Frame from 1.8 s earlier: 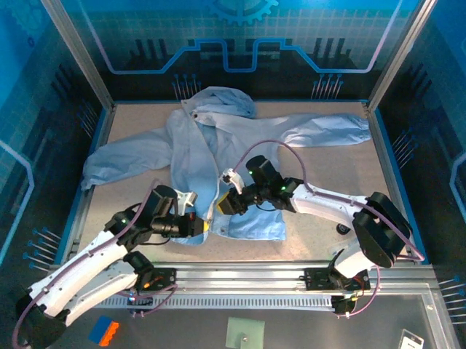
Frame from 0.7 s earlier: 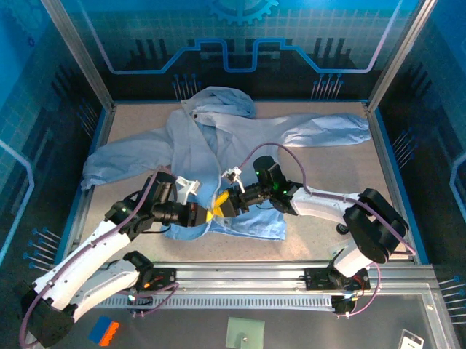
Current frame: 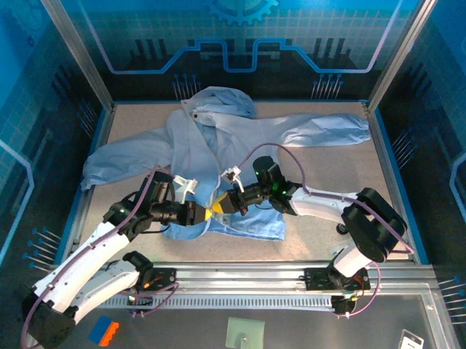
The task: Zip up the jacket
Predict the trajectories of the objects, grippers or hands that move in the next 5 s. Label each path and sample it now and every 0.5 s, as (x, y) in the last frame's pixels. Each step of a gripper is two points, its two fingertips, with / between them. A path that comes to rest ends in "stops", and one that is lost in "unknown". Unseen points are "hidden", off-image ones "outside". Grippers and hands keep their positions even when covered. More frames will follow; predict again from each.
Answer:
robot's left gripper: (209, 215)/(209, 215) (203, 211)/(211, 211) (200, 219)/(207, 213) (206, 213)/(206, 213) (207, 222)/(207, 222) (206, 223)/(206, 223) (190, 218)/(197, 214) (200, 227)/(206, 222) (204, 216)/(208, 211) (204, 212)/(205, 212) (202, 219)/(202, 219)
robot's right gripper: (214, 208)/(214, 208) (216, 210)/(216, 210) (215, 214)/(215, 214) (214, 216)/(214, 216) (213, 221)/(213, 221) (213, 218)/(213, 218) (212, 218)/(212, 218) (211, 212)/(211, 212) (212, 211)/(212, 211) stops

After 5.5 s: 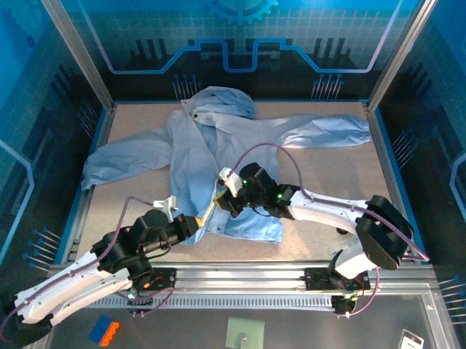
light blue hooded jacket: (220, 161) (219, 161) (219, 161) (219, 161) (220, 163) (222, 165) (224, 168) (226, 168) (228, 169) stops
robot's left gripper: (199, 222)/(200, 222) (197, 224)/(198, 224) (195, 225)/(195, 225) (193, 225)/(194, 225) (185, 226)/(186, 226) (171, 225)/(171, 225) (152, 223)/(153, 223) (151, 224)/(152, 224) (172, 230)/(173, 230) (166, 234)/(175, 229) (159, 190)/(182, 187)
robot's right gripper: (217, 199)/(217, 199) (221, 186)/(221, 186) (221, 170)/(221, 170) (225, 152)/(225, 152) (230, 128)/(230, 128) (240, 108)/(240, 108) (257, 95)/(257, 95) (269, 86)/(269, 86) (273, 92)/(273, 92) (276, 98)/(285, 96) (286, 94)/(303, 90)

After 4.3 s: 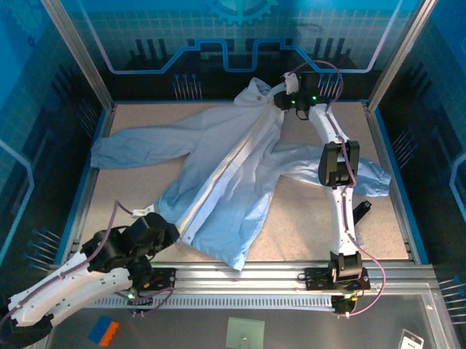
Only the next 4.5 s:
robot's left gripper: (174, 233)/(177, 231) (160, 211)/(178, 206) (151, 171)/(178, 167) (141, 162)/(166, 158) (148, 167)/(172, 164) (154, 163)/(178, 163) stops
robot's right gripper: (274, 99)/(278, 98) (280, 95)/(294, 92) (292, 126)/(315, 121) (308, 166)/(334, 165) (308, 168)/(333, 166) (305, 157)/(330, 156) (304, 160)/(329, 158) stops

